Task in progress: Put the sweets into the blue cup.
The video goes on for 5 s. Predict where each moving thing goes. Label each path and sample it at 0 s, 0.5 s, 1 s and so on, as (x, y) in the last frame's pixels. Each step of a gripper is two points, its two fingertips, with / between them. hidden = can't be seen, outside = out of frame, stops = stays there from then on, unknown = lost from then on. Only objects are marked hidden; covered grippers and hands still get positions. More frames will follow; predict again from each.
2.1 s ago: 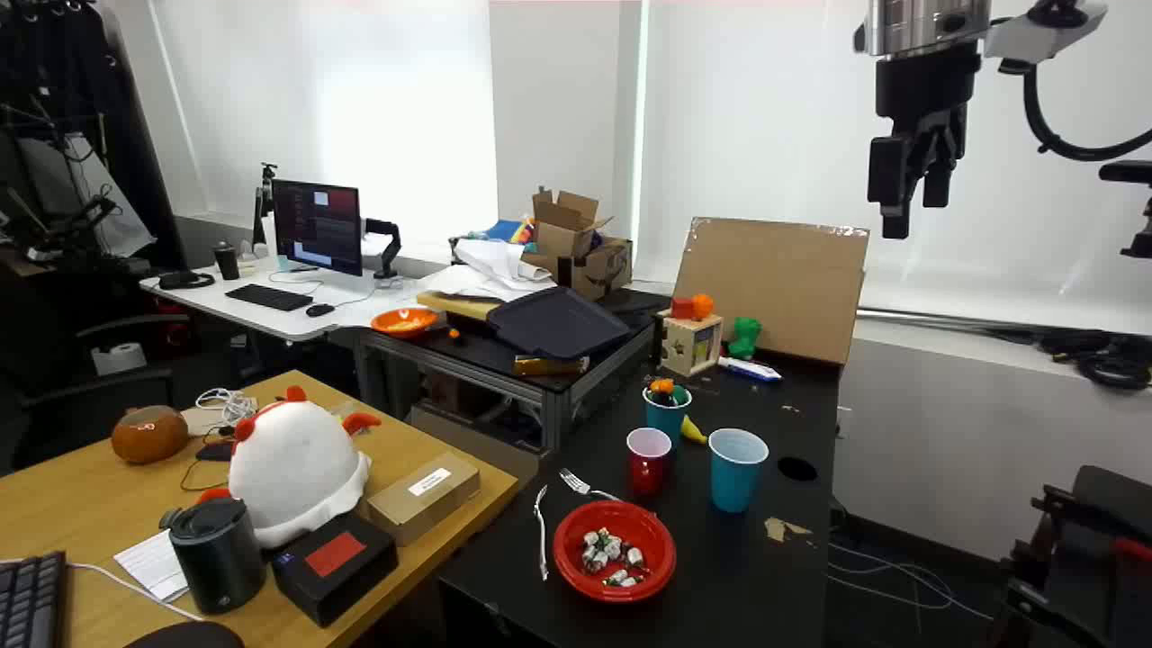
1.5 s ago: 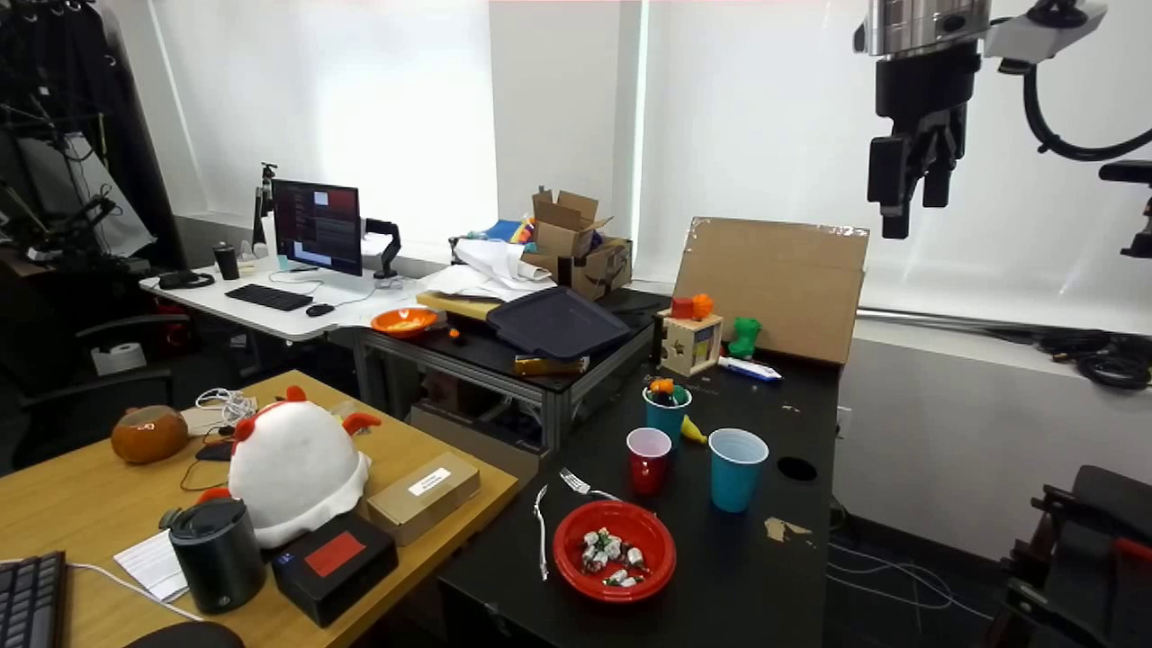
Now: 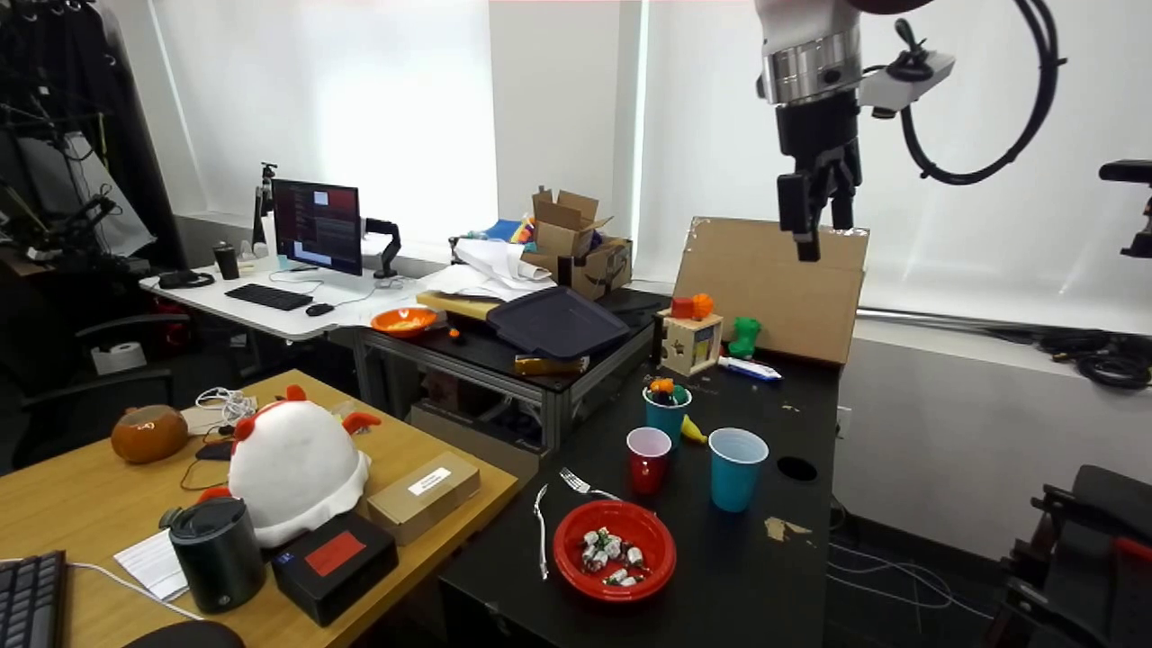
gripper: (836, 231)/(806, 260) (731, 298)/(704, 324) (680, 367)/(654, 395) (655, 425)/(627, 457) (639, 468)/(610, 503) (638, 494)/(604, 527) (639, 529)/(602, 562) (623, 525)/(584, 555) (621, 525)/(581, 555) (618, 530)/(579, 560) (626, 531)/(592, 561)

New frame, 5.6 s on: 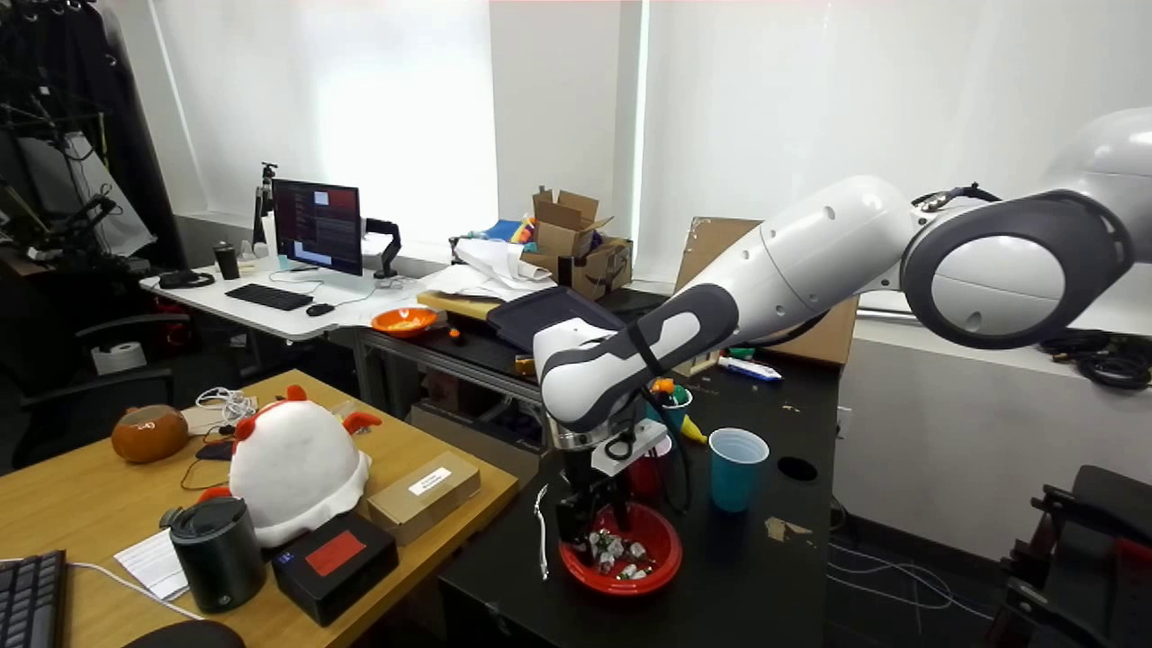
silver-green wrapped sweet: (596, 538) (594, 540) (595, 540) (590, 543) (585, 526) (557, 513) stops
gripper: (623, 530)/(590, 561) (617, 531)/(586, 563) (615, 536)/(591, 565) (609, 545)/(602, 553) (606, 531)/(601, 537) (606, 486)/(602, 491) (628, 452)/(624, 456) (661, 412)/(657, 416) (714, 414)/(709, 419) (751, 427)/(746, 432) (753, 425)/(747, 430)

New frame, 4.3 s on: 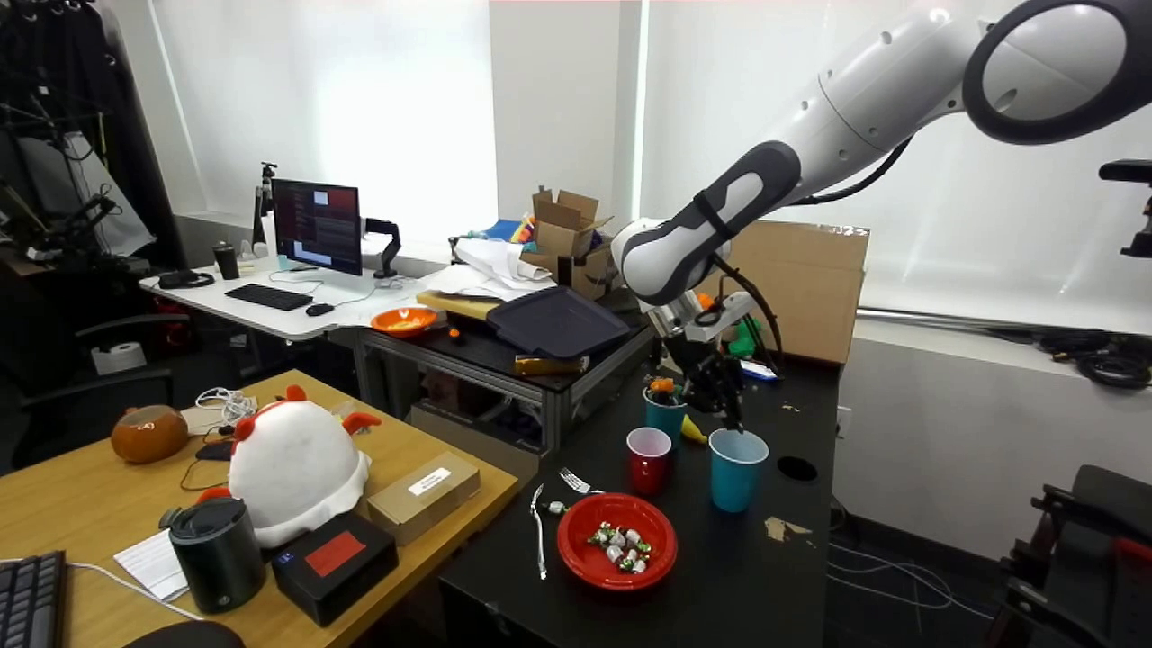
gripper: (738, 424)/(733, 428) (754, 429)/(748, 434) (751, 421)/(745, 425) (744, 399)/(739, 404) (759, 410)/(754, 415) (762, 415)/(756, 420) (756, 402)/(734, 422) (707, 353)/(672, 384) (668, 326)/(638, 360) (662, 318)/(633, 352) (694, 257)/(669, 284)

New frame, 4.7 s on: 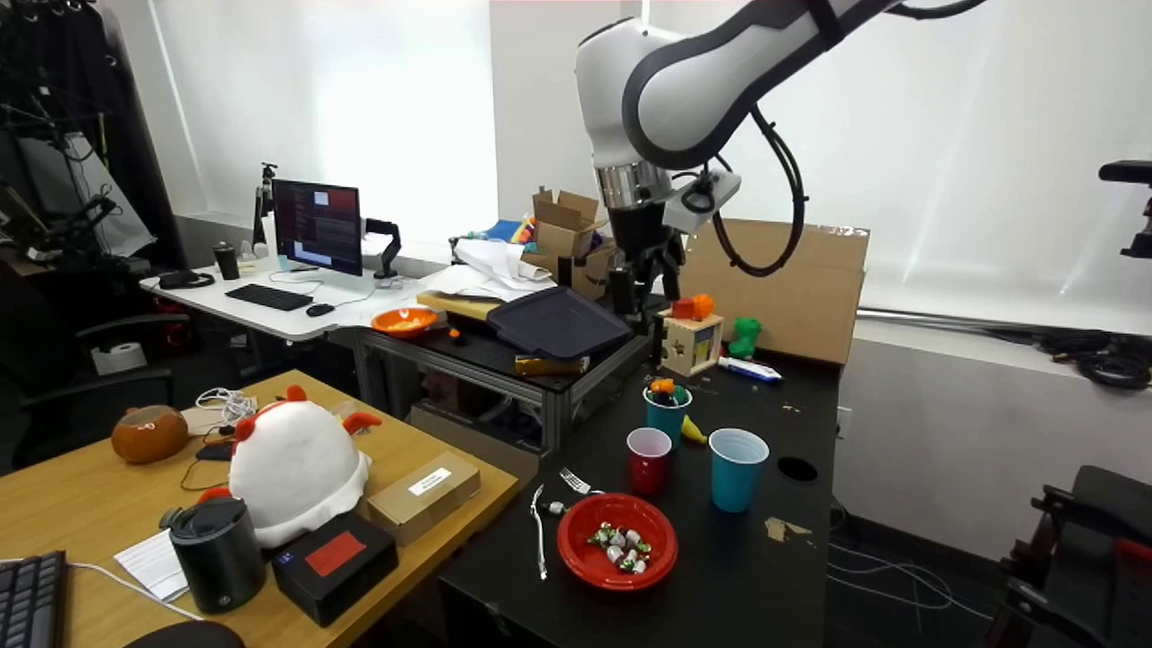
gripper: (670, 300)/(642, 331) (705, 240)/(680, 265) (714, 211)/(686, 230) stops

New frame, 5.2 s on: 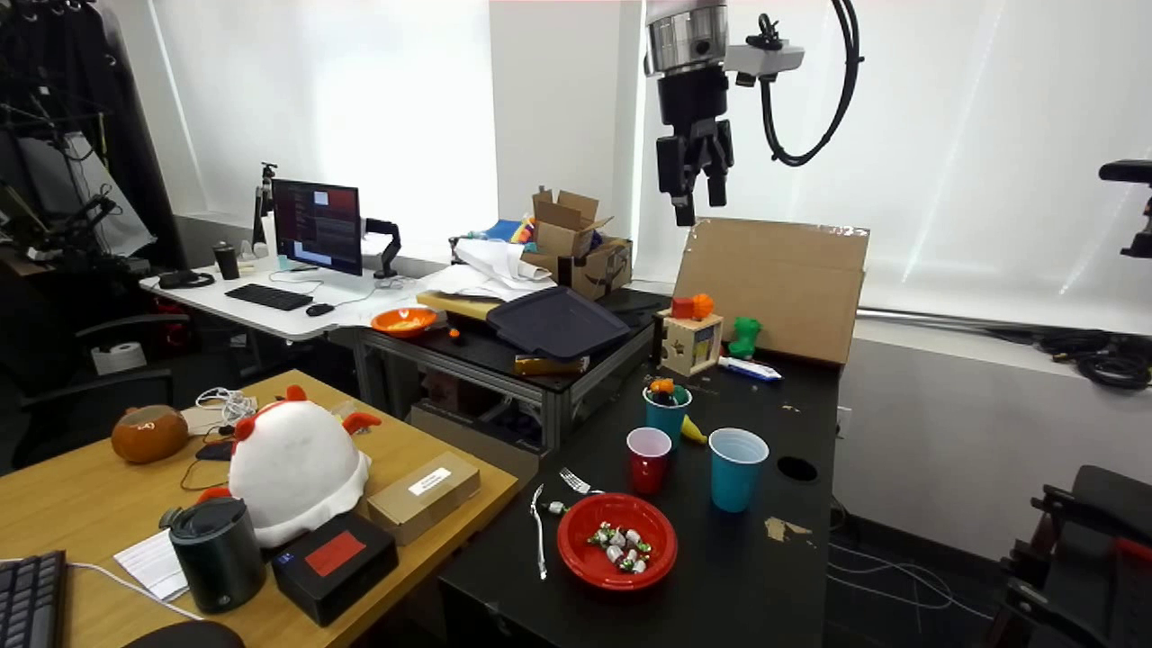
gripper: (715, 207)/(686, 224) (715, 207)/(686, 224) (715, 207)/(686, 224) (714, 207)/(685, 225) (705, 225)/(674, 241) (680, 273)/(645, 290) (660, 342)/(624, 362) (663, 400)/(628, 424) (651, 443)/(617, 471) (650, 492)/(617, 522) (637, 515)/(605, 547)

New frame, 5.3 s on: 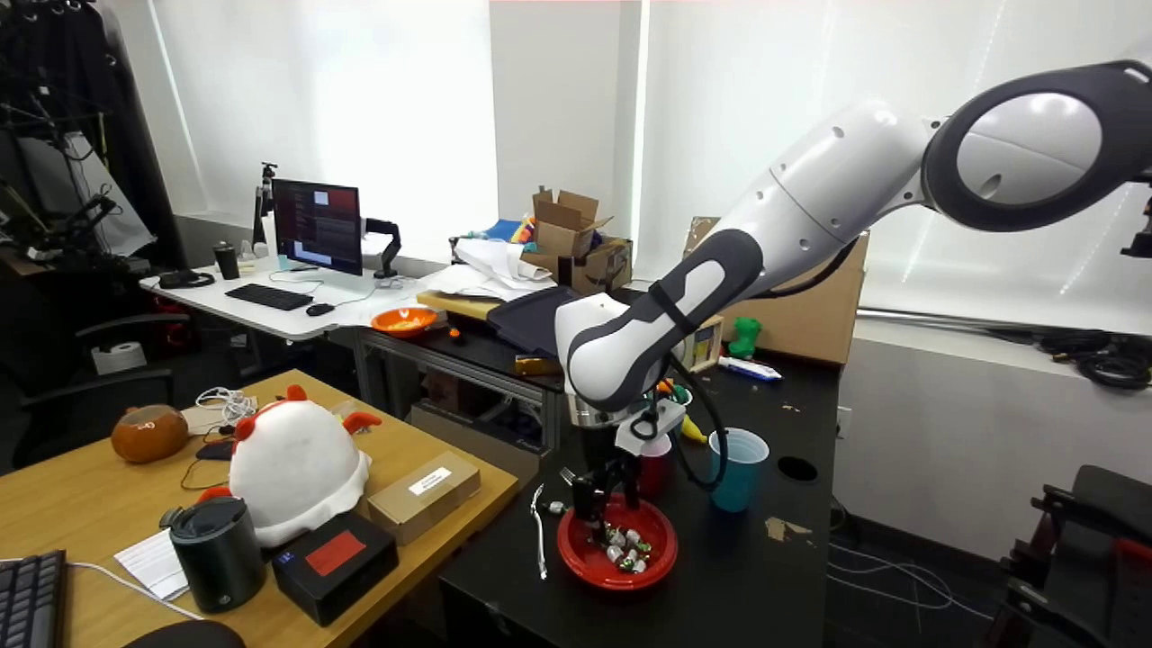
silver-green wrapped sweet: (616, 538) (616, 538) (616, 538) (616, 538) (620, 539) (622, 542) (617, 540) (611, 518) (615, 479) (617, 425) (616, 378)
gripper: (631, 508)/(602, 538) (627, 518)/(600, 547) (622, 528)/(599, 557) (627, 523)/(608, 554) (627, 525)/(611, 557) (620, 534)/(613, 549) (613, 536)/(613, 537) (603, 509)/(603, 510) (610, 473)/(609, 474) (607, 417)/(607, 417) (613, 360)/(613, 360)

